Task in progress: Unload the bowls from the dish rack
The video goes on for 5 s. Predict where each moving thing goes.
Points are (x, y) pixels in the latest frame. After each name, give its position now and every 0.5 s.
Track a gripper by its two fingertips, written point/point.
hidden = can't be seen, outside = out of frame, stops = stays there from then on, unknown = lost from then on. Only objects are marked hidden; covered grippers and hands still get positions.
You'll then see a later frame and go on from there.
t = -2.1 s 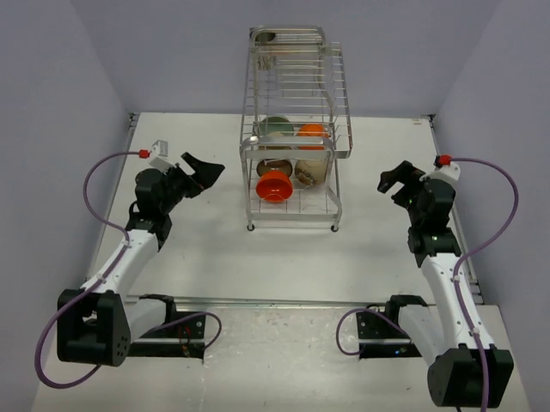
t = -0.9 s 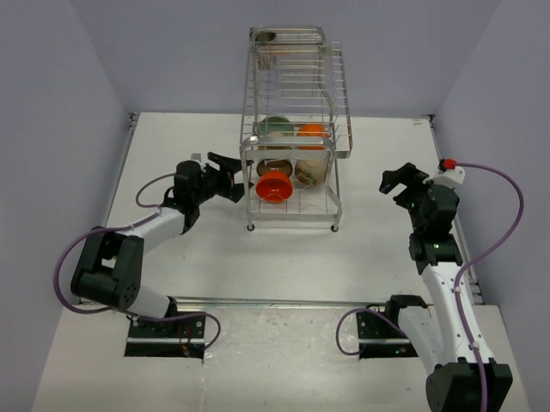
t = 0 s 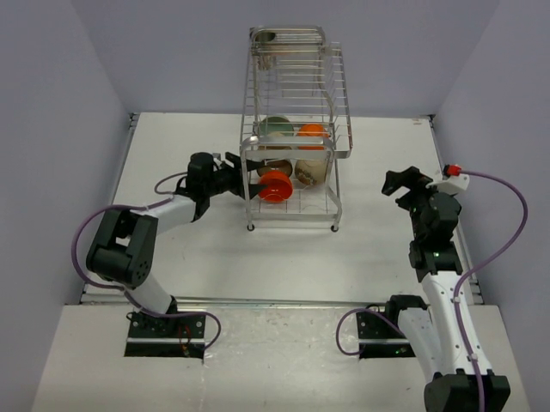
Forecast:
red-orange plastic bowl: (274, 186) (274, 186) (275, 185) (278, 182) (274, 183) (272, 181) (263, 170) (204, 144) (164, 153) (141, 157) (135, 165)
robot's left gripper: (267, 184)/(267, 165) (268, 190)/(269, 175) (270, 184)/(270, 174) (274, 173)/(274, 173) (273, 170)/(273, 169) (268, 168)/(268, 168) (261, 161)/(261, 161) (204, 130)/(204, 130) (177, 144)/(178, 144) (147, 158)/(147, 158) (150, 164)/(150, 164)
robot's right gripper: (390, 171)/(416, 184) (390, 172)/(417, 185) (390, 173)/(417, 185) (390, 173)/(416, 185) (389, 173)/(416, 185) (388, 173)/(415, 185) (387, 173)/(414, 185) (383, 177)/(409, 190) (365, 178)/(392, 186) (355, 181)/(383, 188) (359, 179)/(388, 186)

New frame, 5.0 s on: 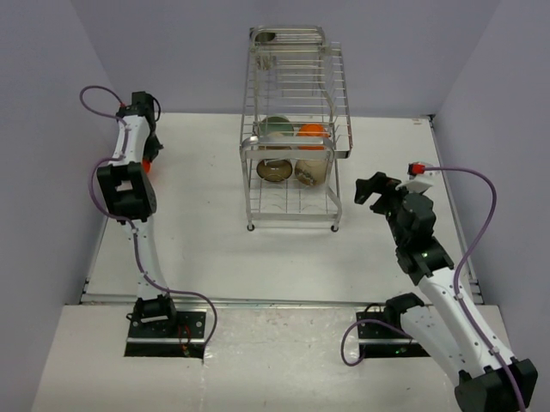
robot's left gripper: (149, 163)/(149, 163) (148, 173)/(157, 170) (131, 150)/(148, 142) (202, 160)/(212, 146) (263, 177)/(263, 162) (277, 165)/(278, 152) (280, 164)/(281, 151) (279, 163)/(282, 152) (281, 157)/(282, 155) (279, 157)/(279, 156) (275, 155)/(275, 155)
robot's right gripper: (359, 180)/(387, 186) (359, 180)/(387, 186) (357, 180)/(386, 186) (368, 179)/(397, 188) (376, 177)/(405, 188) (379, 175)/(409, 187) (381, 175)/(411, 186) (380, 178)/(410, 187) (378, 178)/(407, 186) (375, 177)/(405, 184) (374, 177)/(403, 184)

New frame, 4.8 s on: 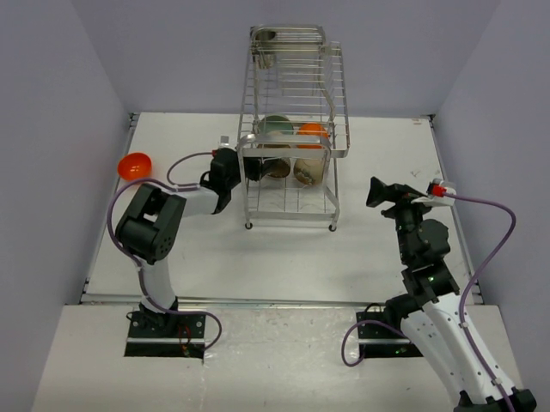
brown patterned bowl: (275, 166) (272, 159) (247, 149) (191, 151) (195, 192) (204, 188) (196, 194) (196, 194) (199, 195) (203, 193) (189, 196)
robot's left gripper: (276, 156)/(276, 156) (271, 143)/(271, 143) (248, 138)/(248, 138) (188, 136)/(188, 136) (161, 161)/(161, 161) (183, 180)/(183, 180) (198, 191)/(202, 190) (189, 191)/(203, 186) (175, 179)/(196, 171) (180, 198)/(194, 193) (183, 200)/(183, 200)

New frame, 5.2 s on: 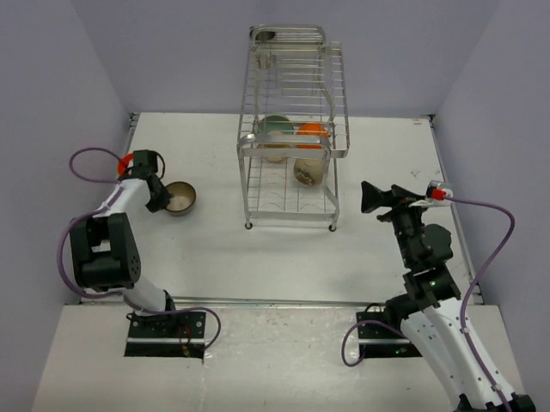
brown patterned bowl: (179, 198) (144, 214) (135, 210) (128, 205) stops
robot's left gripper: (163, 207)/(163, 207) (128, 226)/(128, 226) (121, 221)/(121, 221) (115, 218)/(115, 218) (110, 220)/(113, 215) (94, 200)/(102, 190) (168, 158)/(178, 144) (242, 154)/(245, 141) (256, 148)/(256, 134) (269, 141)/(268, 129) (276, 139)/(276, 131)

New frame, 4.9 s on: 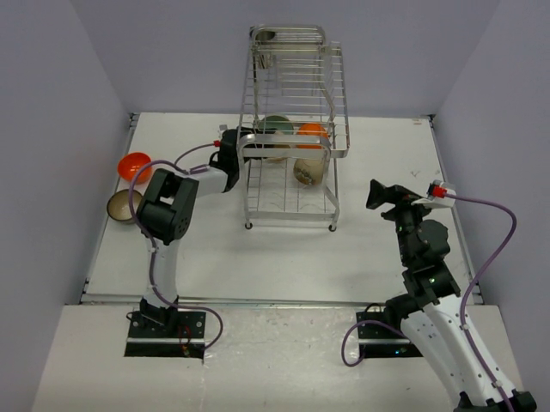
pale yellow bowl: (274, 147) (274, 145) (274, 144) (275, 144) (277, 139) (265, 140) (202, 135) (151, 161) (157, 171) (160, 175) (161, 174)
robot's left gripper: (275, 139)/(275, 130) (279, 134)/(279, 134) (278, 134)/(278, 134) (277, 135)/(277, 135) (277, 129)/(277, 129) (273, 131)/(273, 131) (208, 119)/(208, 119) (162, 152)/(162, 152) (172, 171)/(172, 171) (176, 178)/(176, 178) (172, 180)/(177, 179)

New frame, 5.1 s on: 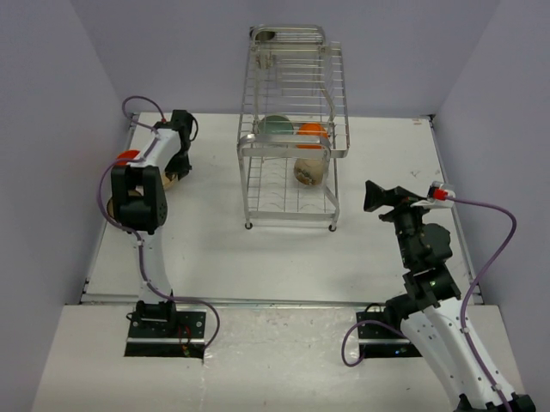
robot's left gripper: (171, 180)/(177, 179) (172, 155)/(182, 152) (248, 143)/(252, 136) (264, 120)/(266, 111) (268, 129)/(270, 120) (271, 133)/(272, 124) (275, 134)/(277, 122) (276, 117)/(277, 104) (281, 113)/(283, 101) (277, 124)/(280, 110) (280, 115)/(283, 101)
robot's right gripper: (368, 180)/(397, 186) (367, 181)/(395, 186) (369, 176)/(398, 184) (371, 167)/(401, 178) (389, 164)/(418, 178) (388, 164)/(416, 178) (390, 163)/(419, 177) (391, 164)/(420, 178) stops

